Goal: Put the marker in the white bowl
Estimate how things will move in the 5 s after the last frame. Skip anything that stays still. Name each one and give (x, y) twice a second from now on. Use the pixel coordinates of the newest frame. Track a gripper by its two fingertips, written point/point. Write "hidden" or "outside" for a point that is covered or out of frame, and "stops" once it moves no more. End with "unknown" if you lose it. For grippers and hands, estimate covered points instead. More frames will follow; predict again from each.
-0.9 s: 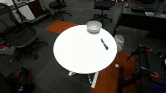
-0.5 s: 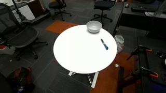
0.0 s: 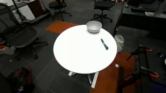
gripper: outside/(132, 4) (115, 6)/(106, 11) (109, 13)/(98, 15) (109, 20)/(97, 21) (106, 26)/(96, 26) (107, 30)/(97, 30) (107, 33)/(97, 34) (108, 36)/(98, 37) (108, 38)/(99, 39) (109, 39)/(100, 41) (108, 41)/(101, 42)

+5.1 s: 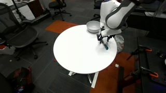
teal marker: (105, 44) (103, 41) (102, 37) (100, 34) (98, 29) (95, 24) (93, 21) (93, 25) (94, 28) stops
gripper: (108, 41)/(101, 43) (104, 42)/(102, 42) (103, 40)/(101, 40) (100, 31)/(99, 31) (97, 20)/(95, 20) (93, 17)/(92, 16) (94, 19)/(92, 19) (96, 19)/(91, 18) (99, 16)/(91, 15) (106, 16)/(97, 15) (112, 16)/(103, 16)

